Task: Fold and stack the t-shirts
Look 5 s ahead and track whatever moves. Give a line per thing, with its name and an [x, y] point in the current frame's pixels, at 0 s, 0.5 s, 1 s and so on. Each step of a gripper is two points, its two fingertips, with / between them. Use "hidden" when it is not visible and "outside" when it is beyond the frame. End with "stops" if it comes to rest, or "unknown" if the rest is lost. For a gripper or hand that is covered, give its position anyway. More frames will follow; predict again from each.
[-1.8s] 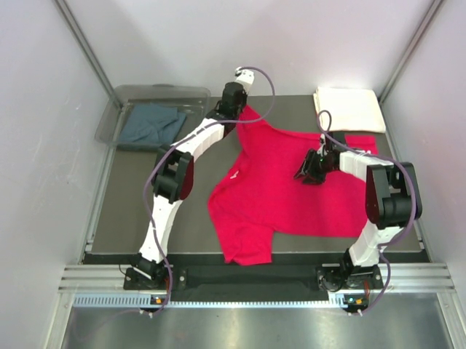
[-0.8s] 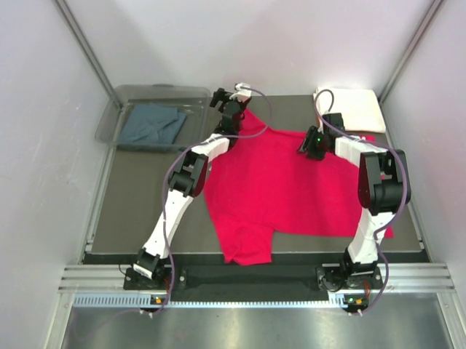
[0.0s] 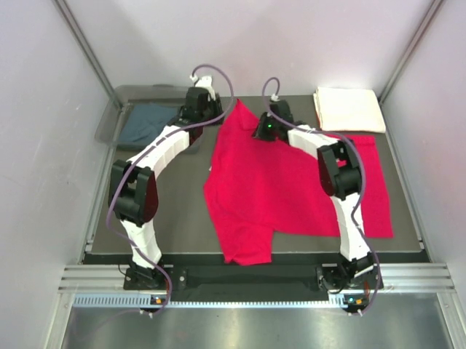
robot's left gripper: [218, 115]/[225, 115] [209, 153]/[215, 152] [209, 164]/[214, 163] [205, 171]/[214, 169] [199, 211]/[208, 207] [210, 227]/[218, 223] [217, 221]/[217, 221] [213, 222]/[213, 222] [215, 221]/[215, 221] [214, 219]/[214, 219] [212, 215]/[212, 215]
robot's right gripper: [254, 136]/[256, 136] [239, 133]/[241, 134] [246, 118]/[248, 120] [277, 106]/[282, 110] [297, 119]/[311, 126] [318, 171]/[334, 180] [326, 178]/[341, 189] [371, 225]/[377, 235] [383, 232]/[387, 242] [384, 233]/[387, 241] [384, 239]/[384, 239]

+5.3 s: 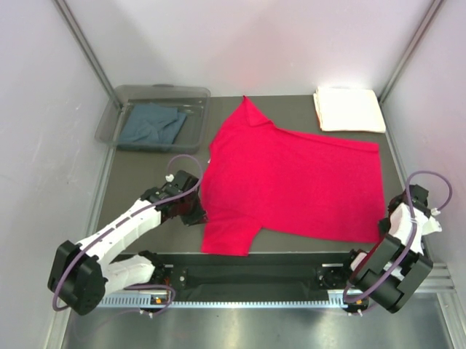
red t-shirt: [285, 182] [289, 170] [289, 164] stops
robot's left gripper: [207, 220]/[207, 220] [221, 184]/[221, 184] [221, 162]/[221, 162] [221, 159]/[221, 159] [221, 159]/[221, 159] [219, 158]/[219, 158] [219, 158]/[219, 158] [208, 147]/[216, 145] [212, 176]/[215, 176] [206, 181]/[214, 179] [202, 183]/[210, 181]
robot's right gripper: [384, 241]/[384, 241] [385, 206]/[385, 206] [386, 199]/[386, 199] [387, 195]/[387, 195] [386, 196]/[386, 196] [384, 195]/[384, 195] [383, 193]/[384, 194] [371, 164]/[389, 175] [297, 182]/[308, 187] [239, 196]/[251, 201] [239, 193]/[245, 198]

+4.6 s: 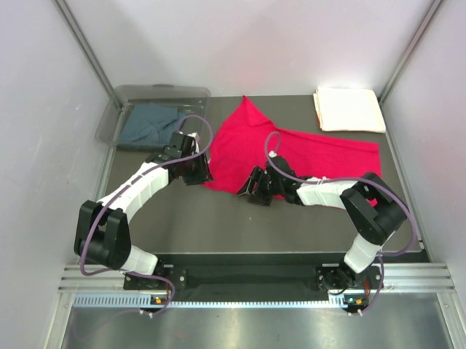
robot's left gripper: [205, 182]/[213, 180] [200, 183]/[208, 181] [199, 182]/[206, 180] [199, 184]/[206, 182] [200, 189]/[208, 186] [201, 188]/[208, 186] [201, 188]/[208, 186] [199, 192]/[210, 188] [200, 190]/[211, 185] [205, 182]/[208, 181] [206, 182]/[207, 182]
robot's right gripper: [237, 194]/[248, 200] [238, 192]/[246, 199] [242, 196]/[244, 197] [245, 176]/[245, 176] [242, 186]/[251, 193] [244, 194]/[248, 197] [251, 182]/[251, 182] [269, 138]/[274, 150] [338, 167]/[351, 180] [368, 203]/[379, 221] [376, 206]/[381, 214]

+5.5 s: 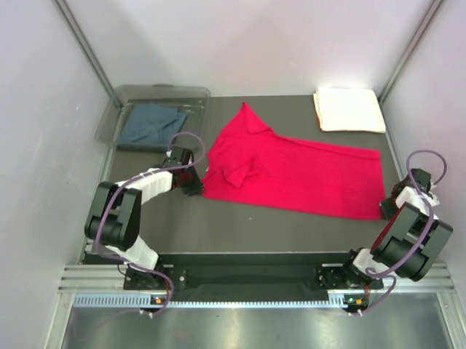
red t-shirt: [289, 170] [286, 184] stops
robot's left gripper: [203, 192]/[204, 191] [187, 216]/[197, 211] [216, 210]/[226, 205] [225, 213]/[234, 206] [227, 208]/[234, 201] [232, 191]/[232, 191] [224, 178]/[224, 178] [223, 177]/[230, 168] [211, 166]/[220, 161] [199, 207]/[210, 201] [197, 180]/[214, 174]
robot's right gripper: [385, 218]/[385, 218] [371, 196]/[383, 208] [266, 171]/[279, 172] [250, 172]/[256, 171] [247, 174]/[253, 174] [247, 173]/[247, 173] [251, 170]/[251, 170] [258, 164]/[260, 164] [265, 162]/[276, 162] [303, 193]/[311, 195] [332, 170]/[348, 181]

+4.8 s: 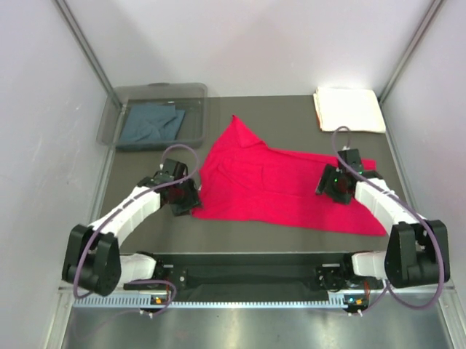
robot's left gripper: [190, 212]/[203, 207] [226, 119]/[237, 117] [224, 117]/[236, 115] [231, 119]/[239, 116] [233, 116]/[233, 116] [240, 112]/[240, 112] [244, 107]/[244, 107] [243, 112]/[243, 112] [235, 114]/[235, 114] [223, 121]/[223, 121] [214, 141]/[214, 141]
robot's right gripper: [318, 193]/[333, 200] [347, 153]/[358, 167] [355, 153]/[365, 167] [363, 153]/[373, 167] [368, 165]/[376, 176] [368, 170]/[370, 175] [368, 166]/[370, 170] [370, 166]/[370, 166] [375, 160]/[375, 160] [379, 162]/[379, 162] [379, 168]/[379, 168]

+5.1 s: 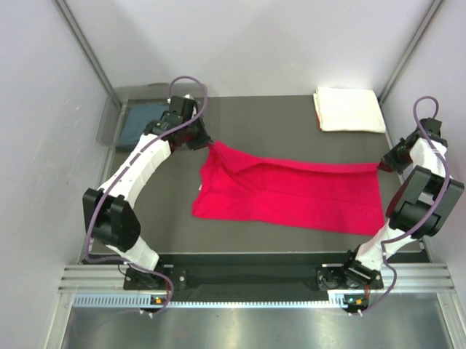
robot's left gripper: [212, 143]/[212, 143] [205, 161]/[205, 161] [202, 173]/[202, 173] [201, 182]/[201, 182] [200, 193]/[200, 193] [188, 175]/[207, 169] [199, 171]/[212, 168] [203, 168]/[213, 166] [207, 159]/[211, 159] [207, 158]/[207, 158] [203, 157]/[204, 156]
robot's right gripper: [379, 168]/[379, 168] [378, 180]/[378, 180] [376, 194]/[376, 194] [376, 194]/[376, 194] [377, 196]/[377, 196] [379, 167]/[394, 180] [368, 166]/[385, 178] [370, 173]/[384, 181] [371, 176]/[384, 184] [373, 177]/[380, 181] [376, 179]/[376, 179]

